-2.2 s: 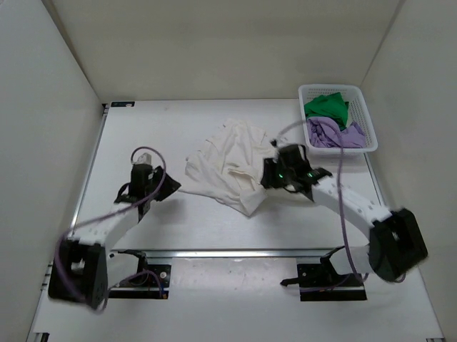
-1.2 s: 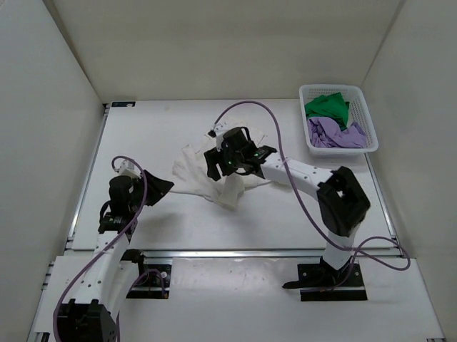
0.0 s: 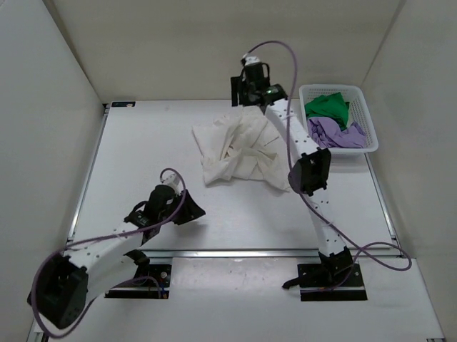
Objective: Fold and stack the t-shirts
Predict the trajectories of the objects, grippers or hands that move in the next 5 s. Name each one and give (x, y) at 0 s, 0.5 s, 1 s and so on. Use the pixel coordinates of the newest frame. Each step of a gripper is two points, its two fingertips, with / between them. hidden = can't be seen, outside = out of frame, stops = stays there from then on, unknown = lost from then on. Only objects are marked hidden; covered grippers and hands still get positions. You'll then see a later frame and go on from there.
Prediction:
white t-shirt: (241, 149) (241, 149) (241, 149) (240, 149) (236, 150) (232, 151) (214, 160) (206, 166) stops
robot's left gripper: (197, 214)/(206, 212) (246, 191)/(261, 189) (256, 182)/(269, 179) (266, 178)/(271, 176) (267, 177)/(267, 177) (201, 183)/(201, 182) (152, 182)/(152, 182) (158, 186)/(158, 185) (163, 188)/(163, 187) (165, 187)/(166, 186) (166, 185)/(167, 184)
robot's right gripper: (233, 100)/(246, 99) (281, 97)/(301, 94) (290, 142)/(308, 139) (281, 160)/(296, 156) (279, 166)/(293, 162) (268, 181)/(282, 179) (269, 184)/(280, 185) (260, 182)/(269, 185) (268, 159)/(274, 162) (267, 151)/(270, 153) (267, 151)/(267, 151)

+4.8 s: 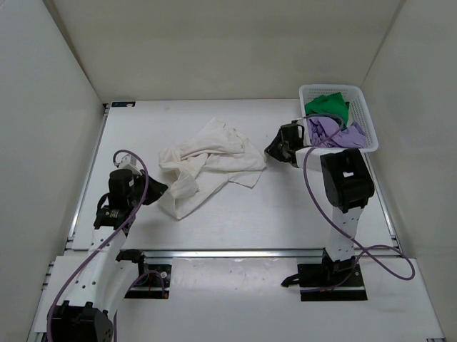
white t-shirt: (206, 166) (207, 167) (212, 158) (208, 165) (208, 167) (208, 167) (208, 167) (210, 166) (226, 159) (242, 163) (218, 136)
robot's left gripper: (166, 186)/(167, 186) (166, 185)/(167, 185) (149, 130)/(150, 130) (156, 153)/(156, 152) (159, 172)/(160, 172) (160, 174)/(160, 173) (160, 173)/(161, 173) (160, 170)/(161, 170) (131, 95)/(131, 94) (137, 104)/(138, 104) (136, 63)/(137, 63)
robot's right gripper: (267, 150)/(269, 152) (273, 160)/(273, 160) (302, 120)/(302, 120) (287, 169)/(288, 169) (269, 199)/(275, 200) (262, 197)/(266, 199) (263, 198)/(264, 199) (268, 177)/(268, 177) (296, 112)/(296, 112) (303, 89)/(303, 89) (282, 58)/(282, 58)

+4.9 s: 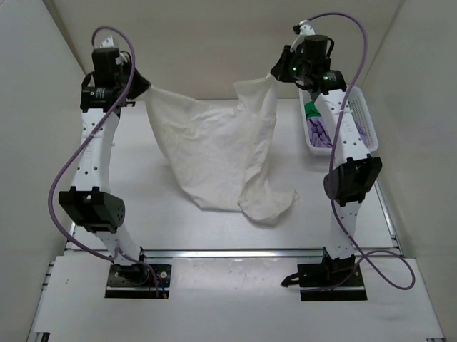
white t-shirt: (219, 148) (213, 89) (219, 136) (218, 164) (217, 162) (213, 156) stops
robot's left gripper: (146, 82)/(147, 81) (102, 53)/(103, 53) (141, 165)/(142, 165) (149, 195)/(149, 194) (143, 192)/(143, 192) (138, 192)/(138, 192) (135, 193)/(139, 190) (128, 188)/(139, 178) (144, 212)/(152, 203) (148, 209)/(153, 202) (150, 203)/(150, 203)
robot's right gripper: (274, 69)/(274, 69) (314, 24)/(314, 24) (290, 172)/(290, 172) (298, 204)/(298, 204) (292, 166)/(292, 166) (284, 134)/(284, 134) (275, 123)/(275, 123) (276, 117)/(283, 118) (294, 171)/(300, 174) (296, 173)/(301, 179) (292, 165)/(294, 168)

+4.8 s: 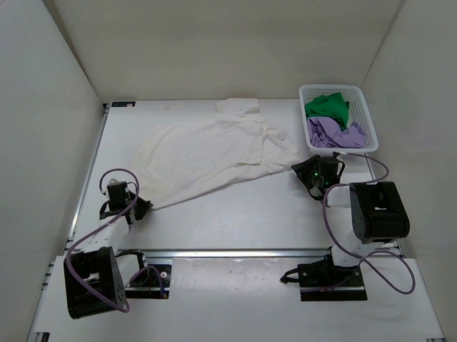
white t-shirt: (213, 154) (215, 155) (219, 159) (225, 166) (225, 166) (225, 166) (225, 166) (225, 166) (225, 166) (226, 169) (228, 173)
robot's left gripper: (150, 206)/(151, 204) (148, 202)/(148, 202) (143, 202)/(144, 202) (140, 201)/(144, 197) (171, 191)/(171, 191) (171, 196)/(171, 196) (170, 196)/(171, 196) (170, 197)/(170, 197) (169, 194)/(169, 194) (173, 202)/(173, 202) (172, 213)/(173, 213)
robot's right gripper: (293, 167)/(298, 173) (292, 165)/(292, 165) (300, 192)/(300, 192) (311, 192)/(315, 197) (270, 188)/(271, 189) (265, 184)/(269, 186) (264, 183)/(264, 183) (256, 162)/(256, 162) (242, 150)/(246, 150) (260, 192)/(260, 192) (267, 207)/(267, 207)

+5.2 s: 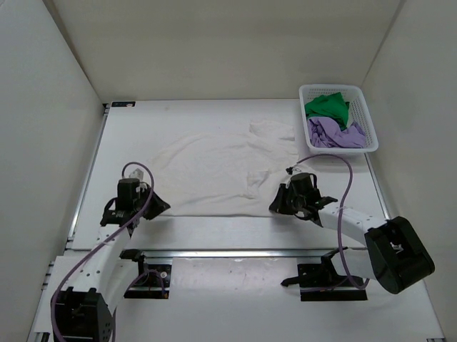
robot's left gripper: (169, 206)/(170, 205) (157, 145)/(166, 140) (163, 145)/(170, 143) (165, 153)/(169, 152) (160, 161)/(173, 155) (159, 157)/(168, 154) (175, 156)/(181, 154) (159, 170)/(171, 165) (169, 172)/(177, 167) stops
robot's right gripper: (270, 207)/(270, 207) (254, 188)/(256, 188) (248, 193)/(249, 192) (247, 193)/(248, 193) (248, 194)/(249, 194) (247, 197)/(248, 196) (246, 197)/(247, 197) (246, 198)/(248, 198) stops

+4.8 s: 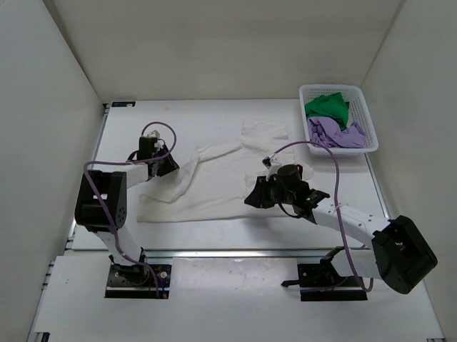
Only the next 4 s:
robot's left gripper: (173, 169)/(179, 166) (170, 173)/(178, 169) (171, 173)/(177, 170) (173, 172)/(174, 172) (170, 154)/(170, 154) (167, 139)/(167, 139) (169, 138)/(169, 138) stops
robot's right gripper: (245, 201)/(247, 200) (245, 200)/(247, 200) (246, 199)/(247, 199) (246, 199)/(248, 198) (258, 170)/(260, 170) (267, 125)/(273, 126) (272, 119)/(280, 120) (276, 120)/(276, 120) (268, 113)/(273, 113)

